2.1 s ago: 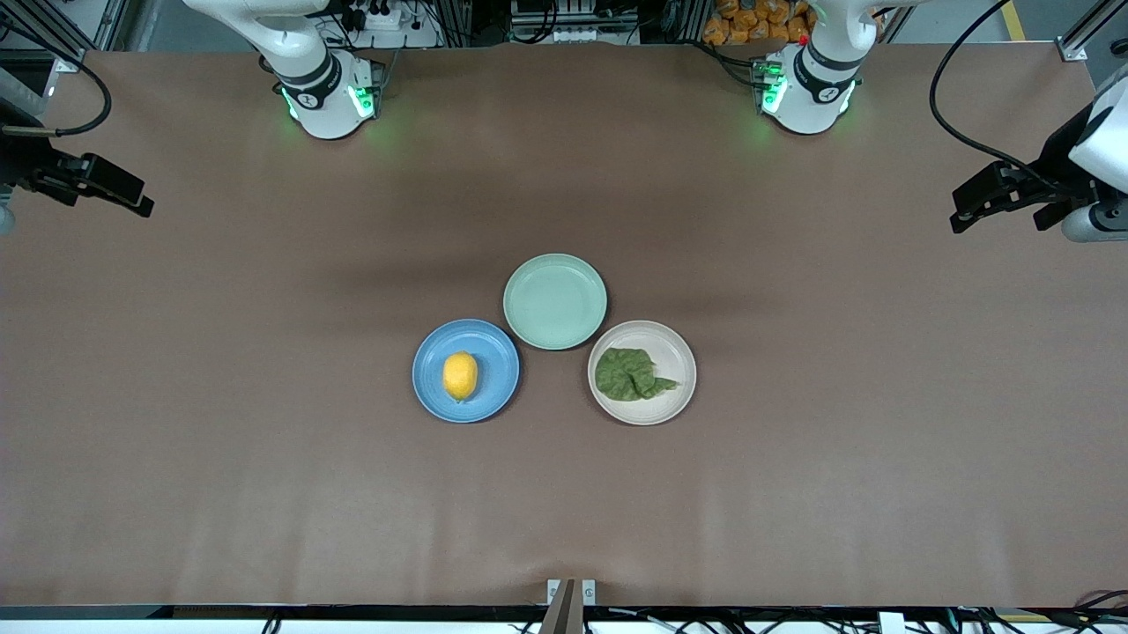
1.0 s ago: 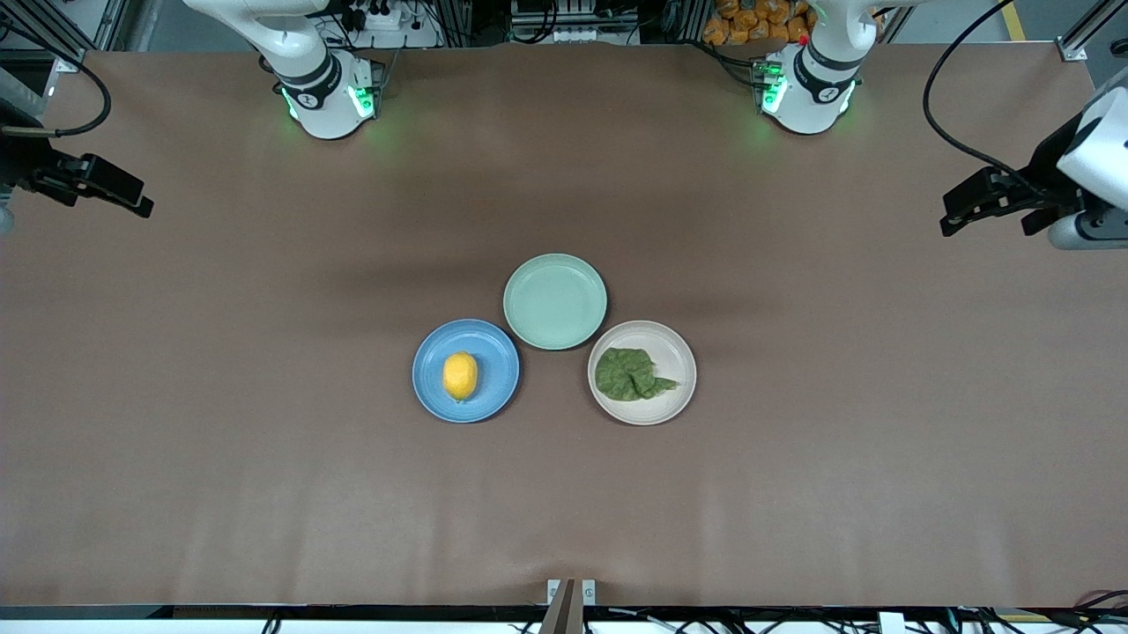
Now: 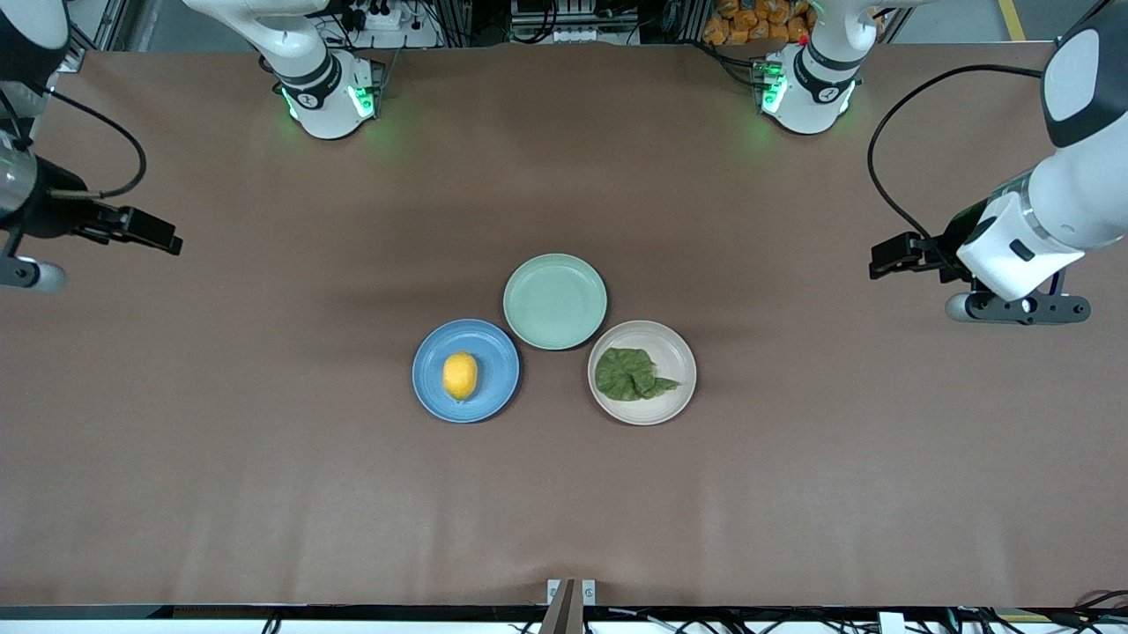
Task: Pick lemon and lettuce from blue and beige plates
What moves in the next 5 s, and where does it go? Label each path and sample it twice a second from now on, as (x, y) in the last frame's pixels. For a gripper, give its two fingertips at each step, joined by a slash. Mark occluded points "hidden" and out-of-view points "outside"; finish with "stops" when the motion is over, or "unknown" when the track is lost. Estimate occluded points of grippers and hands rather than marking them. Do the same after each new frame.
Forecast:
robot's left gripper: (873, 273)/(938, 275) (809, 309)/(868, 312) (729, 341)/(783, 338) (661, 356)/(711, 348) (638, 357)/(687, 353) (627, 372)/(674, 369) (618, 383)/(664, 381) (614, 381)/(661, 381) (614, 378)/(657, 379) (632, 387)/(644, 388) (657, 386)/(658, 386)
robot's right gripper: (113, 237)/(178, 247) (139, 261)/(201, 270) (194, 284)/(250, 290) (243, 303)/(297, 315) (312, 332)/(362, 347) (353, 349)/(401, 363) (369, 353)/(417, 366) (409, 371)/(456, 383) (424, 375)/(469, 386) (431, 374)/(475, 384) (439, 372)/(482, 382)

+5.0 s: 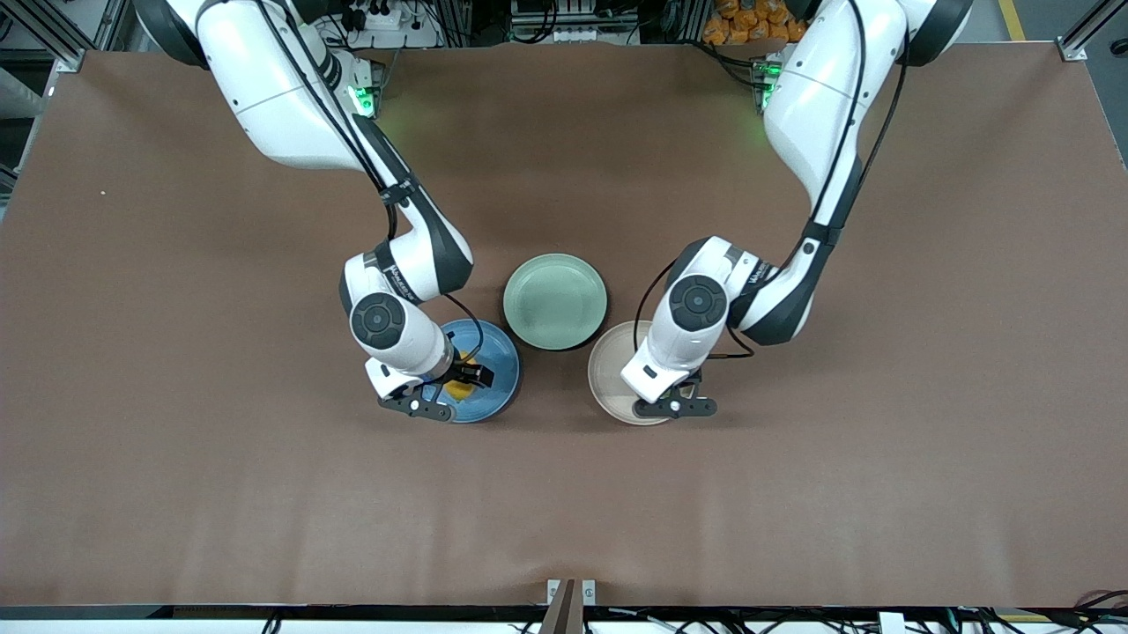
yellow lemon: (460, 375) (460, 375) (458, 374) (433, 366) (390, 361) (341, 363) (296, 362) (276, 358) stops
green lettuce leaf: hidden hidden hidden hidden (798, 372) (826, 376) (862, 381) (866, 389) (850, 400) (841, 407) (841, 407)
robot's left gripper: (654, 386)/(656, 386) (681, 388)/(683, 388) (703, 380)/(705, 380) (743, 382)/(745, 382) (782, 386)/(784, 386) (815, 391)/(817, 391) (852, 392)/(855, 392) (893, 393)/(896, 393) (873, 378)/(910, 390) (842, 359)/(897, 368) (875, 318)/(931, 322)
robot's right gripper: (438, 373)/(482, 382) (443, 374)/(478, 381) (444, 373)/(473, 379) (426, 369)/(456, 376) (383, 364)/(415, 369) (326, 362)/(359, 366) (282, 366)/(316, 368) (253, 358)/(286, 357) (240, 363)/(272, 361) (252, 357)/(282, 356) (257, 361)/(287, 360)

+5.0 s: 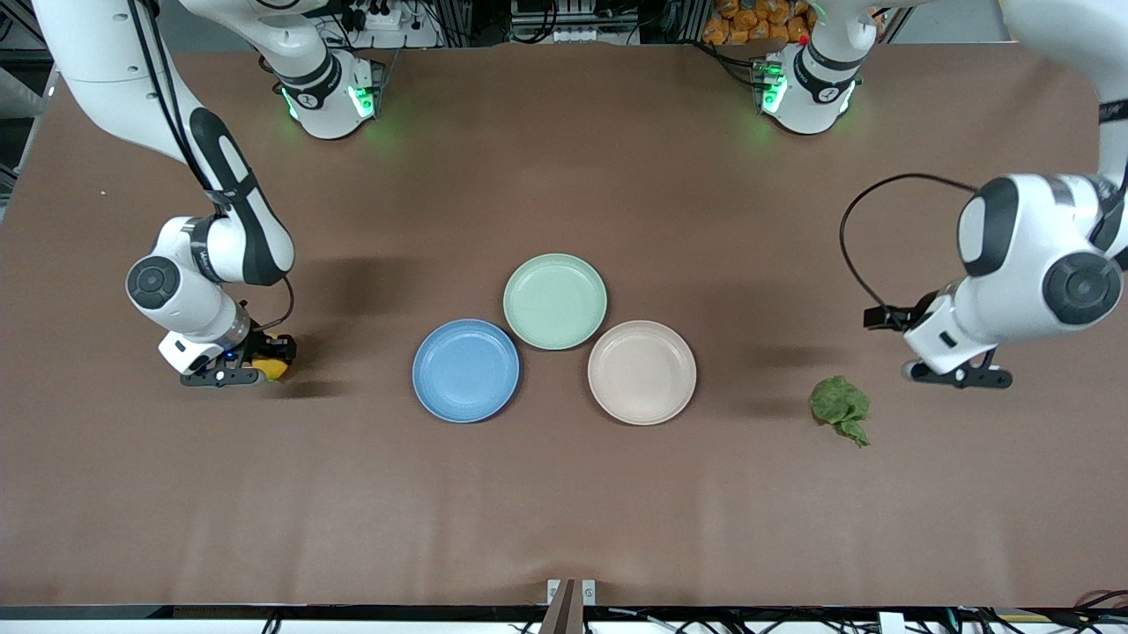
robot's left gripper: (873, 322)/(929, 325) (877, 286)/(934, 287) (895, 288)/(953, 287) (927, 303)/(994, 304) (956, 265)/(1029, 266) (972, 240)/(1049, 241) (979, 231)/(1057, 231) (991, 229)/(1068, 227) (986, 228)/(1062, 227) (967, 227)/(1043, 228) (968, 227)/(1043, 228)
robot's right gripper: (257, 361)/(287, 360) (241, 359)/(288, 356) (209, 348)/(261, 344) (189, 332)/(244, 327) (157, 301)/(217, 295) (122, 285)/(188, 279) (95, 264)/(167, 256) (80, 255)/(156, 251) (73, 256)/(149, 257) (62, 255)/(139, 257) (63, 256)/(139, 258)

